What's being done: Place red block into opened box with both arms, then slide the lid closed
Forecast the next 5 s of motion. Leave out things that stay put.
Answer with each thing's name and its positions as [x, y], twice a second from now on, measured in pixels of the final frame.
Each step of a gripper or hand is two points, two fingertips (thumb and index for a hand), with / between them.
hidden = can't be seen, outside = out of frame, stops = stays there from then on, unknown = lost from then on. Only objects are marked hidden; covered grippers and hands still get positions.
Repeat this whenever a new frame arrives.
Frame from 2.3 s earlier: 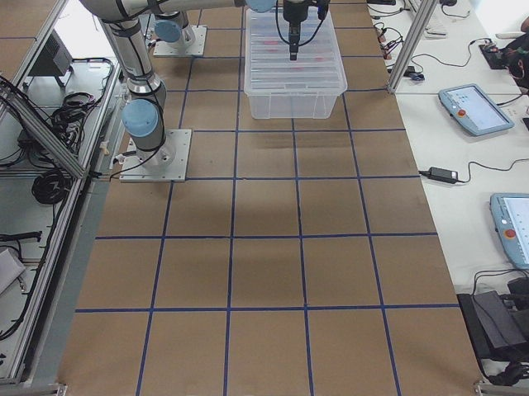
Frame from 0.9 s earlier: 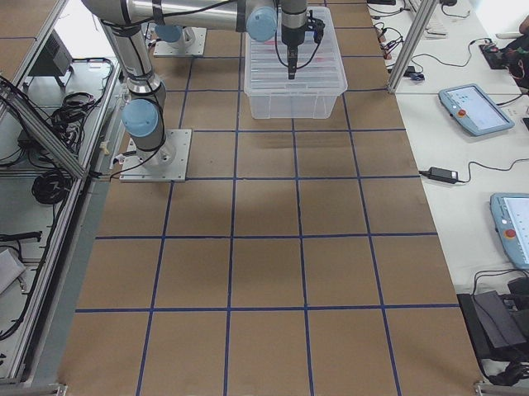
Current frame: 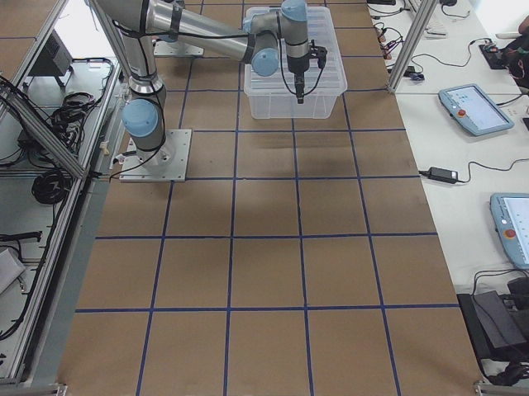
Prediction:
clear plastic box lid: [292, 49] [293, 59] [293, 68] [293, 75] [293, 81] stops
robot's left gripper: outside outside outside outside outside outside [290, 1]/[286, 6] [291, 13]/[287, 18] [292, 19]/[289, 22] [298, 8]/[296, 11] outside
robot's right gripper: [301, 88]/[301, 102] [303, 98]/[304, 111] [305, 116]/[305, 129] [303, 128]/[301, 142] [307, 118]/[306, 132] [307, 63]/[309, 80] [296, 54]/[297, 72] [295, 53]/[296, 71] [295, 54]/[296, 72] [300, 66]/[300, 85] [300, 107]/[302, 128]

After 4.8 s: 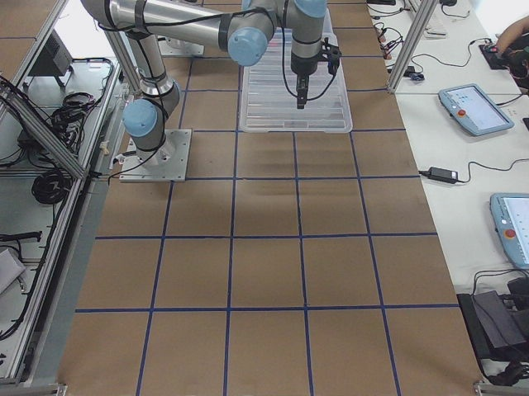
clear plastic box lid: [293, 82] [293, 82] [293, 82] [293, 82] [293, 82] [293, 82] [294, 80] [294, 77] [294, 70] [293, 59] [293, 52]
human hand on the right: [498, 55]/[490, 49] [498, 55]/[490, 49] [498, 55]/[490, 49] [498, 55]/[490, 49] [498, 55]/[490, 49] [498, 55]/[490, 49] [498, 55]/[490, 49] [498, 55]/[491, 49] [499, 55]/[492, 49] [502, 53]/[495, 46] [508, 49]/[497, 37]
robot's left gripper: outside outside [298, 15]/[297, 19] [296, 30]/[295, 34] [292, 37]/[292, 40] [290, 41]/[290, 45] [295, 30]/[297, 38] outside/[301, 3] outside stops
robot's right gripper: [302, 89]/[301, 109] [297, 130]/[300, 150] [292, 139]/[295, 159] [291, 139]/[295, 159] [289, 139]/[292, 159] [288, 138]/[291, 158] [288, 138]/[291, 158] [289, 134]/[292, 153] [292, 117]/[293, 135] [294, 103]/[296, 121] [296, 95]/[299, 111]

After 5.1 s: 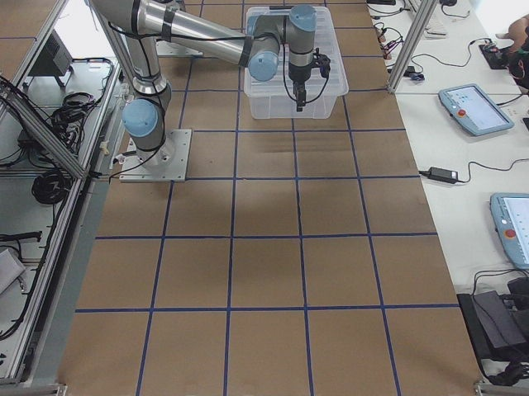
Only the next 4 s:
human hand on the right: [509, 49]/[498, 35] [510, 48]/[498, 35] [511, 47]/[498, 35] [511, 47]/[498, 35] [509, 48]/[497, 37] [505, 51]/[495, 41] [502, 54]/[493, 46] stops
robot's right gripper: [297, 94]/[300, 110] [304, 65]/[308, 81] [299, 44]/[303, 59] stops

